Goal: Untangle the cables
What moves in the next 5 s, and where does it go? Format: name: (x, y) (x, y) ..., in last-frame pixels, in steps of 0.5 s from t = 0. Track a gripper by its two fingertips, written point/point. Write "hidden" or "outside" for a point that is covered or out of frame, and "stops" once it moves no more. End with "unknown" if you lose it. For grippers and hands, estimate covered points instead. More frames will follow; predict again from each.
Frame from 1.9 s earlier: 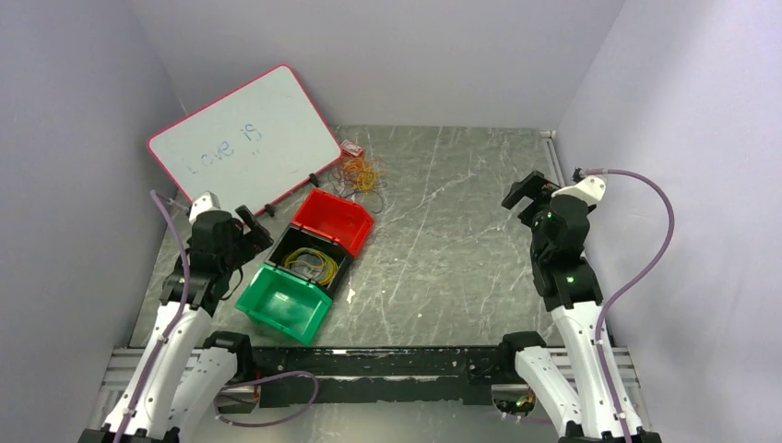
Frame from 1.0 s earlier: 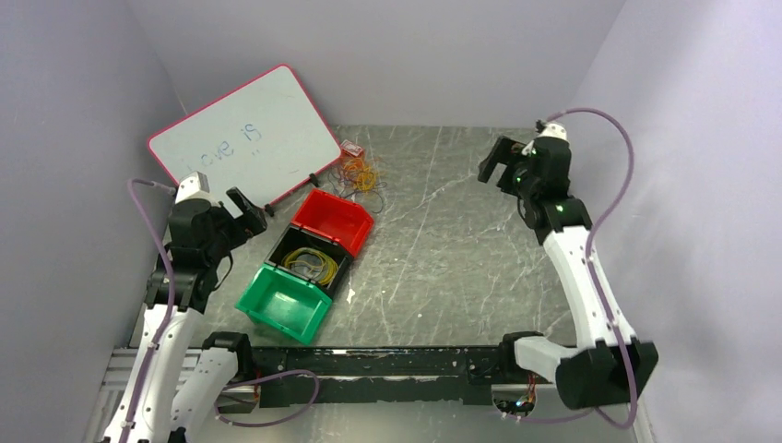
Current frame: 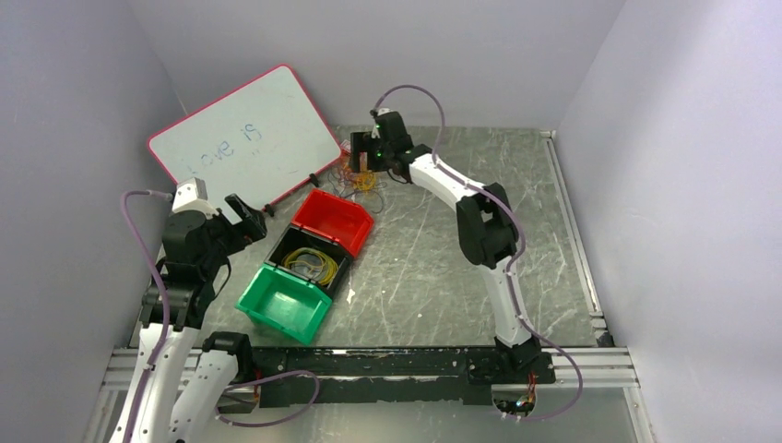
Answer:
purple cable: (356, 190) (356, 190) (360, 193) (398, 214) (416, 238) (431, 261) stops
purple cable: (362, 196) (362, 196) (364, 198) (399, 223) (418, 247) (430, 270) stops
orange cable: (354, 170) (354, 170) (362, 175) (402, 193) (425, 218) (440, 239) stops
yellow cable: (364, 179) (364, 181) (371, 190) (413, 206) (440, 234) (458, 263) (458, 268) stops
robot's left gripper: (229, 228)/(262, 214) (231, 228)/(264, 214) (231, 228)/(264, 214) (233, 228)/(266, 215) (239, 230)/(272, 218) (244, 231)/(278, 220) (245, 231)/(278, 220) (248, 229)/(281, 219) (254, 226)/(286, 217) stops
robot's right gripper: (349, 166)/(378, 163) (337, 173)/(365, 166) (365, 182)/(372, 180) (406, 191)/(409, 190) (435, 216)/(438, 215) (442, 236)/(461, 234) (447, 222)/(473, 224) (445, 255)/(465, 259) (419, 279)/(439, 283) (424, 282)/(433, 284) (431, 278)/(431, 278)

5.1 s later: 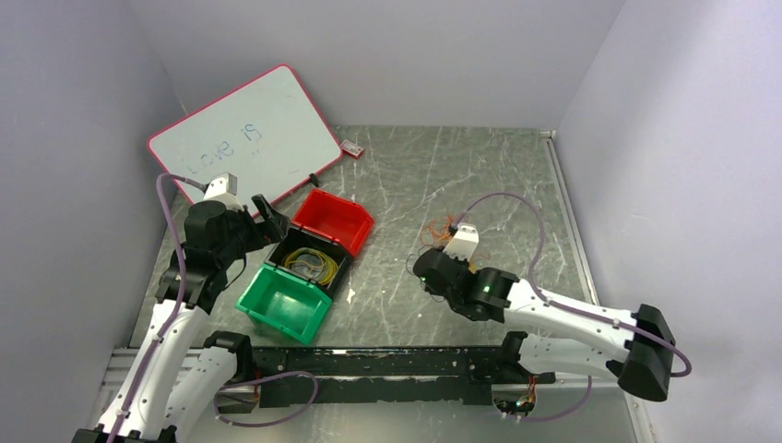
purple cable: (431, 266) (429, 254) (435, 239) (435, 239) (436, 239) (439, 240) (438, 242) (439, 236) (440, 227) (441, 217) (438, 203)
purple cable: (430, 275) (429, 265) (435, 249) (435, 248) (436, 248) (437, 250) (436, 258) (436, 267) (436, 270) (434, 274) (428, 277)
robot's left gripper: (256, 227)/(287, 219) (266, 213)/(297, 210) (333, 203)/(358, 217) (396, 203)/(417, 227) (423, 203)/(441, 229) (441, 215)/(443, 218) (441, 211)/(441, 212) (441, 206)/(442, 206) (444, 185)/(445, 185) (443, 184)/(443, 185) (445, 142)/(445, 142)
robot's right gripper: (431, 273)/(431, 273) (433, 235)/(433, 235) (446, 208)/(446, 208) (445, 211)/(445, 211) (445, 209)/(445, 209) (444, 210)/(444, 210) (457, 220)/(473, 226) (458, 223)/(481, 223) (433, 227)/(457, 219) (417, 210)/(439, 201) (426, 218)/(437, 216)

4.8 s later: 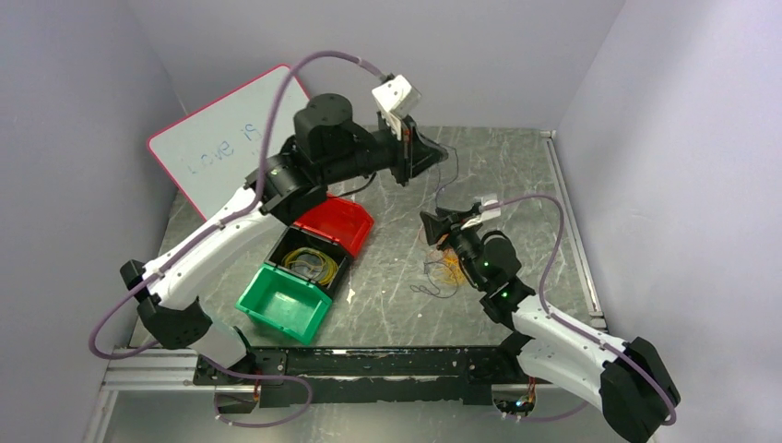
purple cable: (441, 210) (431, 187) (405, 166) (369, 144) (323, 136) (220, 98) (190, 91) (264, 133) (296, 148) (311, 157) (322, 177)
robot's left gripper: (448, 155)/(449, 155) (424, 115)/(424, 115) (366, 70)/(367, 70) (287, 40)/(288, 40) (203, 32)/(204, 32) (119, 29)/(120, 29) (130, 42)/(131, 42) (250, 87)/(251, 87) (289, 103)/(289, 103) (299, 117)/(299, 117) (311, 141)/(311, 141)
robot's right gripper: (423, 211)/(436, 207) (433, 238)/(443, 237) (439, 249)/(448, 250) (446, 257)/(451, 258) (449, 259)/(451, 260) (449, 261)/(450, 261) (438, 246)/(452, 250) (443, 235)/(464, 238) stops

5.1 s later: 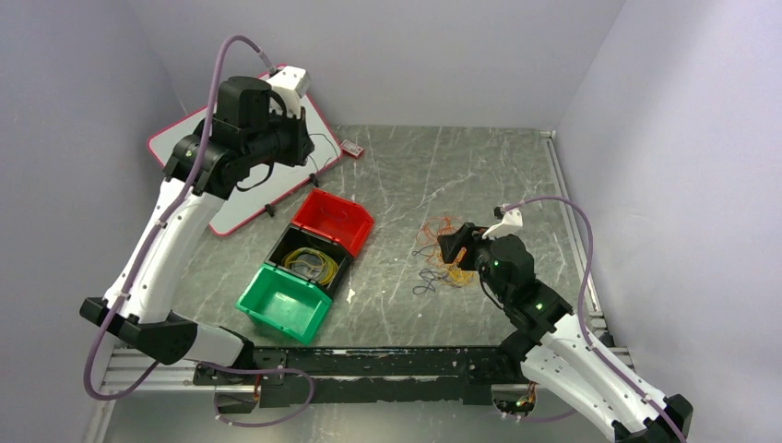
purple cable: (325, 182) (331, 201) (332, 215) (332, 221) stops
robot's left gripper: (313, 146)/(313, 146) (322, 166)/(322, 166) (325, 194)/(325, 194) (326, 205)/(330, 206) (309, 197)/(325, 200) (291, 211)/(310, 215) (286, 228)/(305, 231) stops
robot's right gripper: (440, 236)/(462, 238) (440, 237)/(462, 239) (438, 239)/(459, 240) (437, 240)/(459, 241) (429, 243)/(450, 240) (363, 277)/(380, 257) (345, 278)/(353, 255) (340, 264)/(344, 244) (351, 263)/(353, 245) (348, 257)/(350, 240) (353, 255)/(353, 250)

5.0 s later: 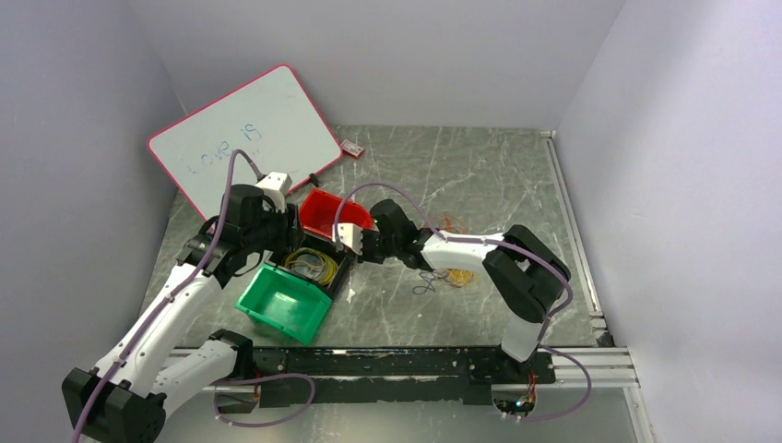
purple cable: (429, 273) (429, 273) (429, 273) (429, 273) (429, 273) (429, 273) (429, 273) (429, 273) (429, 273) (428, 270) (430, 255)
robot's left gripper: (285, 231)/(303, 235) (285, 231)/(303, 235) (284, 230)/(302, 234) (282, 230)/(301, 234) (282, 230)/(301, 233) (282, 230)/(301, 234) (292, 231)/(310, 235) (325, 244)/(340, 250) (326, 246)/(341, 250) (325, 245)/(341, 249) (341, 223)/(356, 233)
robot's right gripper: (353, 254)/(353, 250) (352, 245)/(352, 245) (338, 223)/(338, 223) (342, 230)/(344, 227) (342, 228)/(347, 215) (354, 229)/(362, 214) (399, 229)/(415, 223) (410, 267)/(425, 263) (422, 288)/(437, 284) (427, 281)/(429, 280) (423, 239)/(423, 239)

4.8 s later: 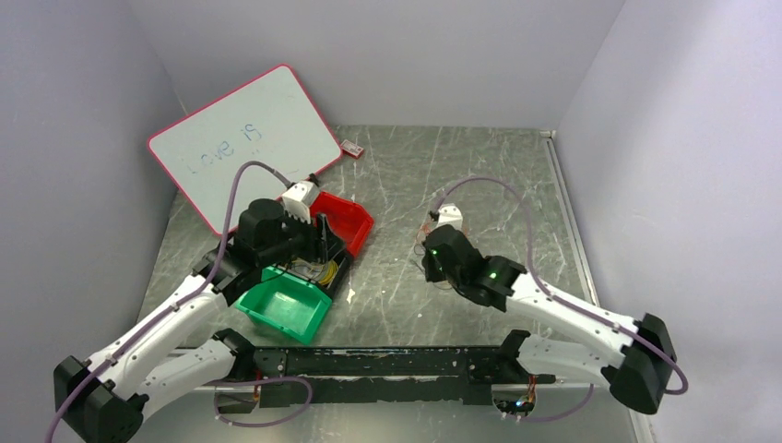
purple cable: (428, 263) (433, 243) (434, 229) (431, 220) (433, 211) (434, 200) (447, 181) (498, 158) (581, 134) (642, 141) (580, 160)
robot's left gripper: (330, 237)/(345, 243) (364, 203)/(379, 217) (411, 206)/(425, 225) (433, 207)/(444, 223) (450, 212)/(460, 225) (461, 235)/(467, 244) (460, 250)/(464, 254) (452, 255)/(459, 263) (442, 257)/(450, 267) (436, 260)/(446, 270) (426, 234)/(438, 247)
robot's right gripper: (425, 260)/(425, 260) (437, 216)/(437, 216) (438, 194)/(438, 194) (433, 186)/(433, 186) (432, 174)/(432, 174) (433, 158)/(433, 158) (452, 127)/(452, 127) (511, 98)/(511, 98) (564, 93)/(564, 93) (711, 79)/(711, 79) (611, 97)/(611, 97)

